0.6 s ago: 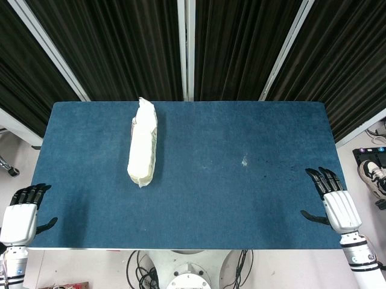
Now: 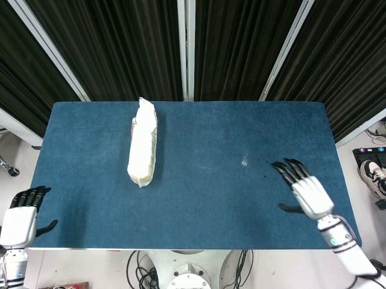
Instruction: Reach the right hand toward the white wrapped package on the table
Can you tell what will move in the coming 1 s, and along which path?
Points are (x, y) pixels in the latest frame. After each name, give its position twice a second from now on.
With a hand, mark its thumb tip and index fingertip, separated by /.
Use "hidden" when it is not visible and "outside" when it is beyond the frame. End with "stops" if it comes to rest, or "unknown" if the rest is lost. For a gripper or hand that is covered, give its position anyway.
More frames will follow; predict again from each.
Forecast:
left robot hand: (57, 220)/(51, 188) (45, 229)/(36, 197) (31, 237)/(17, 206)
right robot hand: (279, 205)/(271, 164) (192, 186)/(159, 163) (143, 173)/(118, 162)

